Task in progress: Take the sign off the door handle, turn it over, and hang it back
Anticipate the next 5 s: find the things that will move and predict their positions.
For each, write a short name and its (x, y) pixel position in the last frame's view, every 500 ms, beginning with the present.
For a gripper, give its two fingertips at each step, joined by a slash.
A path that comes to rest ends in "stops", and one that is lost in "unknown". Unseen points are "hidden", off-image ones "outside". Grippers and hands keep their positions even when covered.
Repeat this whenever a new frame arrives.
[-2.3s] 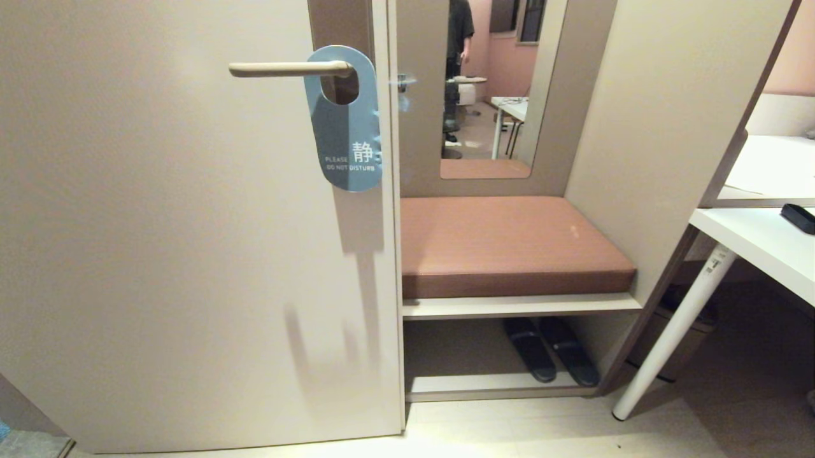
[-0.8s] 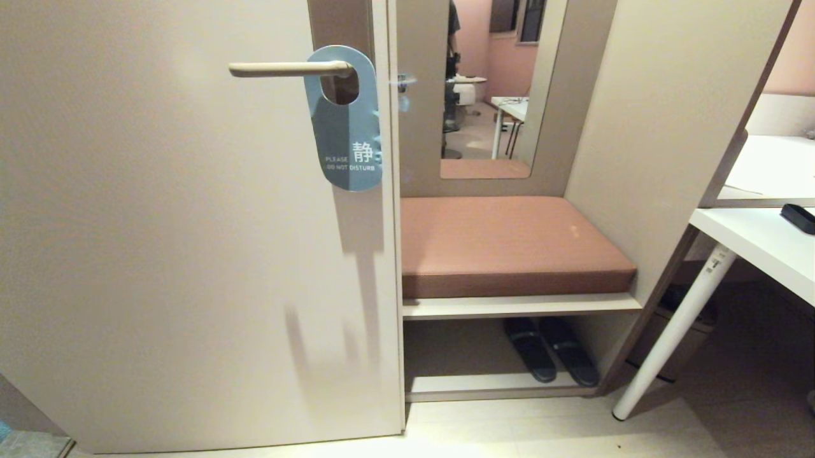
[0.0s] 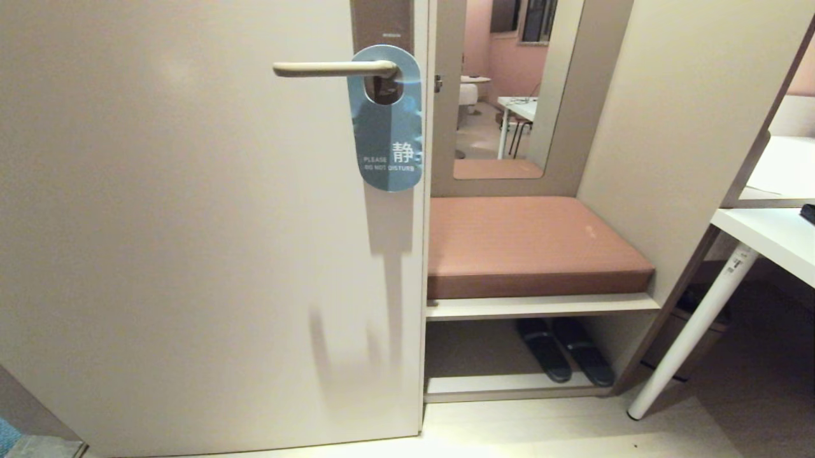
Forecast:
blue do-not-disturb sign: (387, 121) (442, 120) (456, 120) stops
robot's right gripper: outside outside outside outside outside outside outside outside outside outside (753, 127)/(754, 127)

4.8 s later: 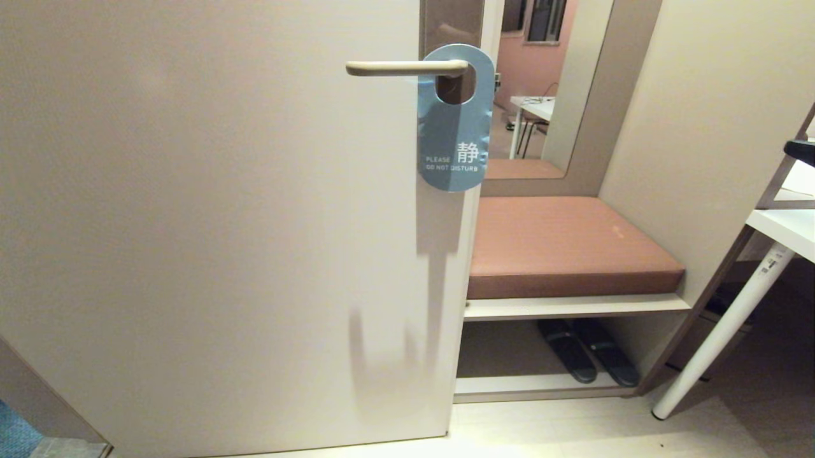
robot's right gripper: (785, 141)/(787, 141) (705, 126)/(706, 126) (651, 120)/(651, 120) (602, 117)/(602, 117) (556, 134)/(556, 134) (538, 138)/(538, 138) (524, 137)/(524, 137) (515, 144)/(515, 143) (509, 143)/(508, 139) (506, 154)/(502, 136) (496, 152)/(491, 130)

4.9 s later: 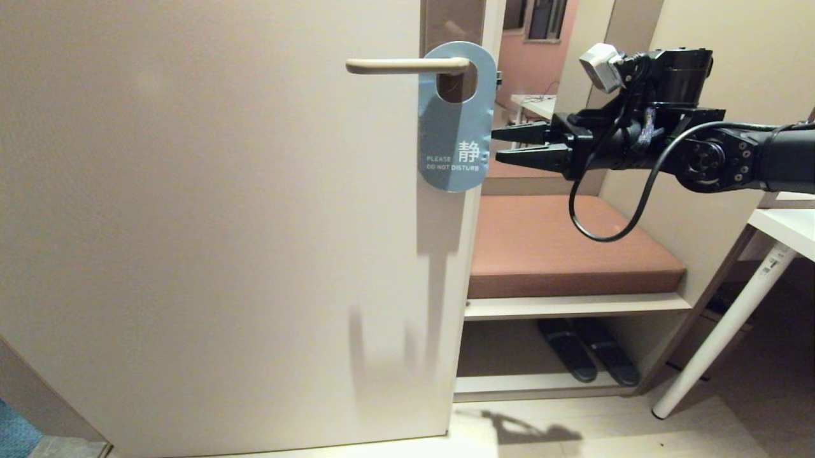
robot's right gripper: (497, 151)/(493, 130) (488, 157)/(483, 132) (478, 157)/(473, 130) (465, 159)/(459, 131) (454, 160)/(450, 132) (444, 163)/(440, 134) (443, 160)/(439, 131) (443, 151)/(439, 124) (443, 151)/(439, 124) (443, 150)/(439, 123) (441, 137)/(441, 133)

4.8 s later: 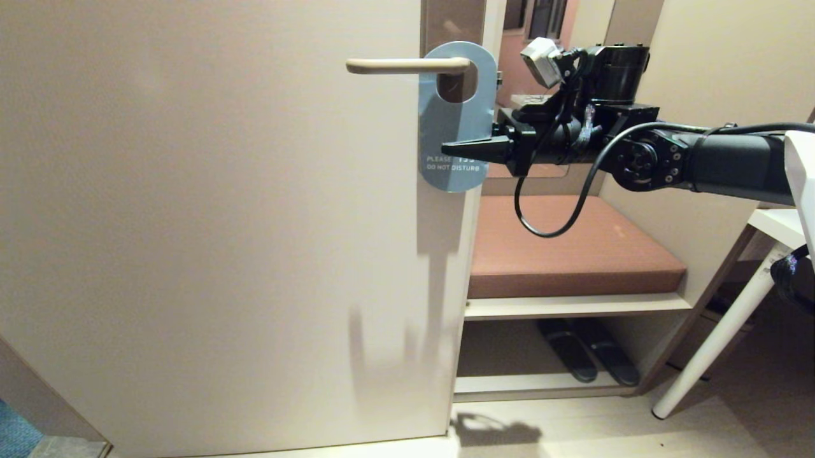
blue do-not-disturb sign: (456, 120) (456, 120) (456, 121) (450, 117) (445, 114) (441, 110) (438, 105) (439, 101) (437, 99) (441, 115) (434, 113)
robot's right gripper: (442, 143)/(440, 128) (441, 135)/(441, 134) (441, 135)/(441, 134) (436, 129)/(437, 128) (429, 129)/(430, 129) (427, 128)/(428, 127) (423, 117)/(424, 117) (423, 117)/(425, 116) (423, 111)/(425, 110) (424, 132)/(426, 131) (421, 131)/(423, 130)

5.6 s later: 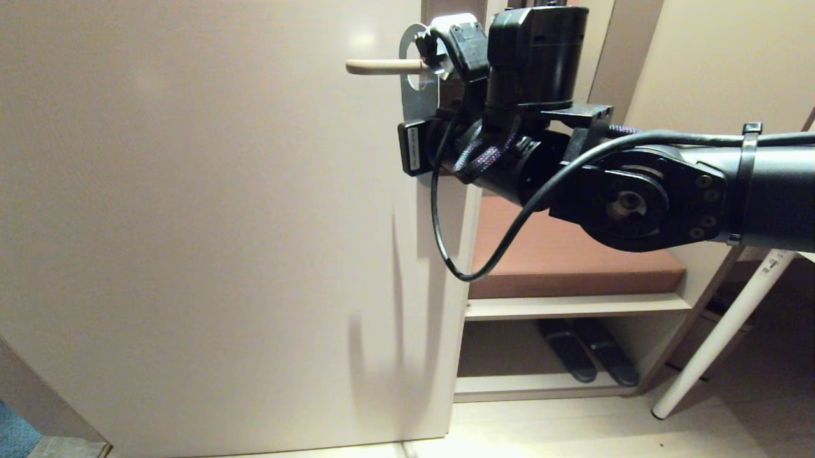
blue do-not-disturb sign: (422, 106) (418, 108) (414, 107) (409, 104) (402, 108) (395, 115) (387, 121) (380, 123) (381, 106) (380, 100) (372, 99)
robot's right gripper: (411, 120)/(413, 120) (409, 123)/(412, 123) (409, 119)/(411, 119) (405, 117)/(407, 117) (399, 115)/(401, 115) (394, 121)/(396, 121) (388, 129)/(390, 129) (379, 128)/(381, 128) (374, 112)/(377, 112) (371, 108)/(373, 107) (360, 108)/(363, 107)

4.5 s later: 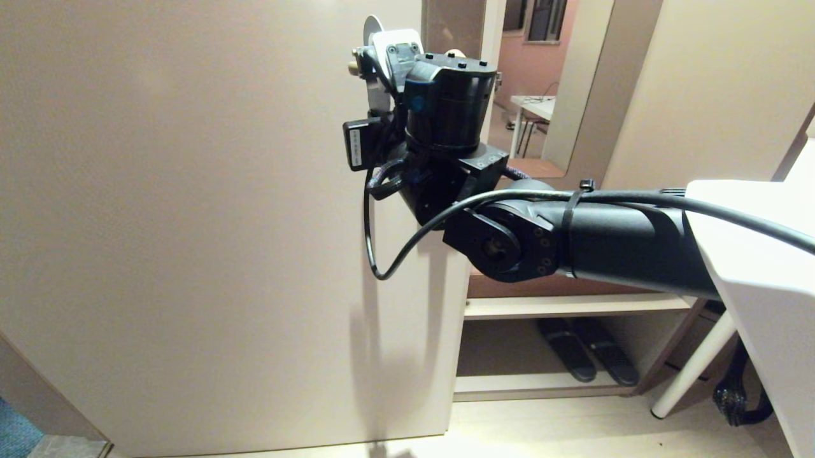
blue do-not-disturb sign: (379, 99) (372, 100) (371, 104) (362, 109) (354, 114) (352, 114) (345, 107) (359, 96) (420, 56) (520, 30) (685, 20)
robot's right gripper: (371, 108)/(373, 108) (360, 108)/(362, 108) (352, 111)/(354, 111) (351, 119)/(353, 118) (344, 121)/(346, 120) (340, 121)/(342, 120) (332, 117)/(334, 117) (344, 114)/(346, 113) (392, 63)/(395, 62) (484, 22)/(487, 22) (655, 27)/(658, 27)

